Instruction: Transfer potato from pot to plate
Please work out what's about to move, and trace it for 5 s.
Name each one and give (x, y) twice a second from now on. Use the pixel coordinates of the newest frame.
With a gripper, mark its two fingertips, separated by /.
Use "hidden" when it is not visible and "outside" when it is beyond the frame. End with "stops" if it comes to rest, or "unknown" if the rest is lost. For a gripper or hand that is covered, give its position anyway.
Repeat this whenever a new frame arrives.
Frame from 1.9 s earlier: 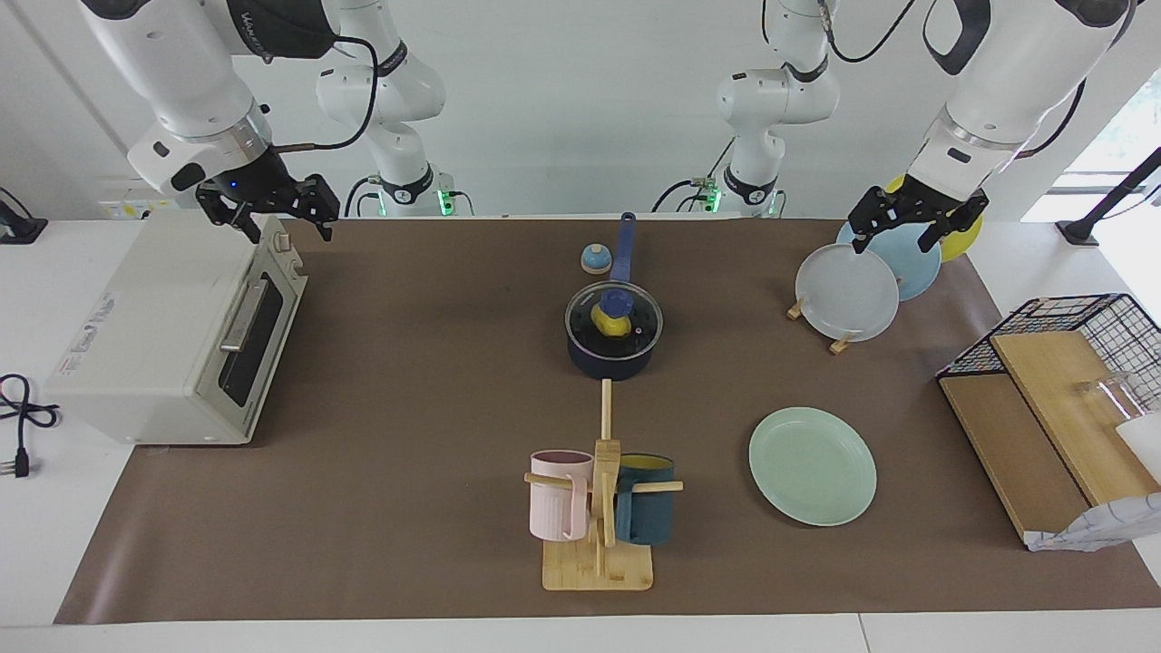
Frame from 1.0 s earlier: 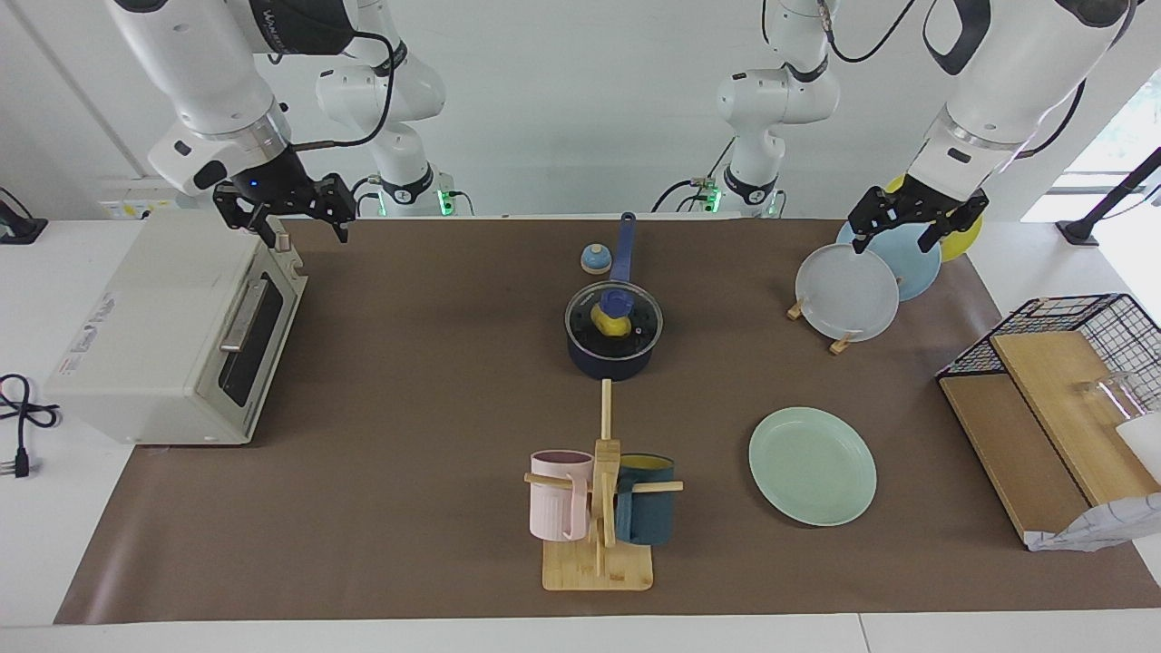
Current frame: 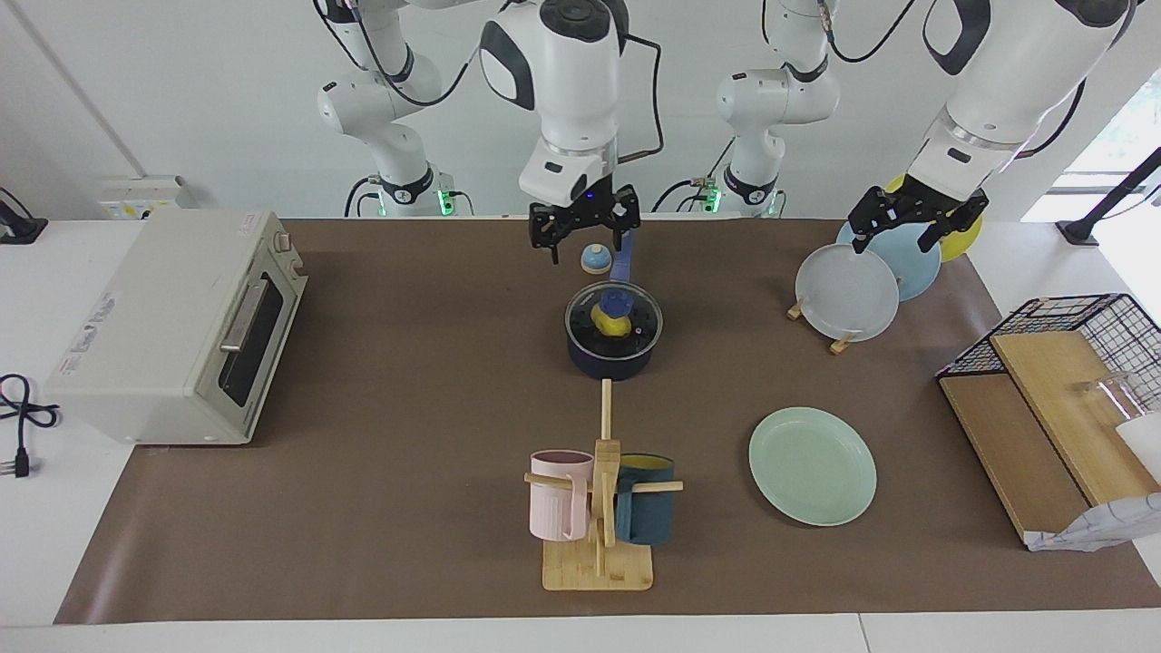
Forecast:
glass lid with blue knob: (613, 319) (613, 319) (613, 319) (613, 319) (611, 319) (563, 347) (468, 378) (360, 410) stops
robot's left gripper: (863, 247)/(924, 245) (863, 247)/(924, 245) (863, 247)/(924, 245) (863, 247)/(924, 245) (863, 247)/(924, 245) (863, 247)/(924, 245) (863, 247)/(924, 245) (862, 247)/(923, 245) (812, 240)/(875, 240) (634, 258)/(686, 255) (599, 303)/(646, 296)
robot's right gripper: (591, 283)/(644, 272) (589, 313)/(637, 303) (595, 319)/(639, 309) (602, 320)/(631, 314) (604, 322)/(628, 316) (530, 357)/(557, 349) (409, 392)/(436, 381) (345, 414)/(371, 402) (330, 415)/(378, 392) (306, 311)/(370, 298) (288, 250)/(355, 246)

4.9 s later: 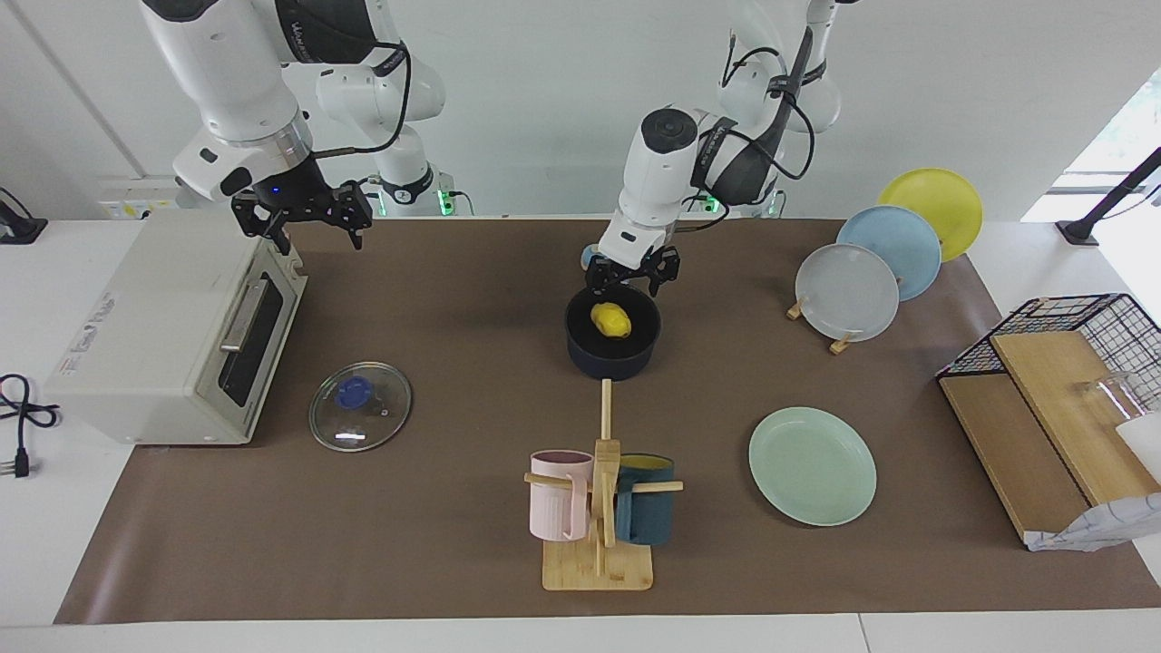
yellow potato: (611, 319) (612, 320) (613, 321) (612, 322) (610, 320) (608, 316) (679, 339) (808, 392) (821, 428) (813, 459) (797, 459)
robot's left gripper: (602, 299)/(649, 292) (593, 313)/(638, 305) (590, 322)/(634, 313) (589, 323)/(628, 315) (594, 324)/(621, 318) (590, 316)/(619, 311) (658, 311)/(690, 304) (803, 388)/(835, 385) (806, 450)/(838, 449) (798, 449)/(836, 450) (820, 436)/(876, 435)

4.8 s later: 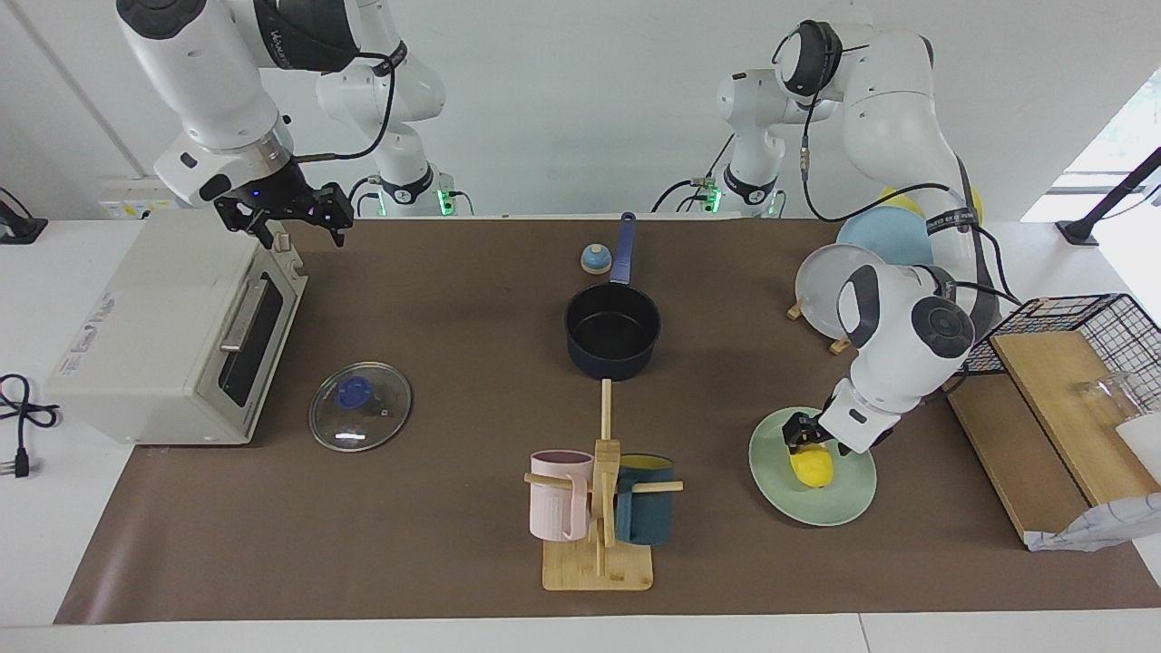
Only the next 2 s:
yellow potato: (811, 463) (780, 455) stops
robot's left gripper: (799, 449)/(852, 449) (862, 374)/(923, 370) (871, 262)/(934, 258) (849, 250)/(908, 246) (864, 239)/(925, 236)

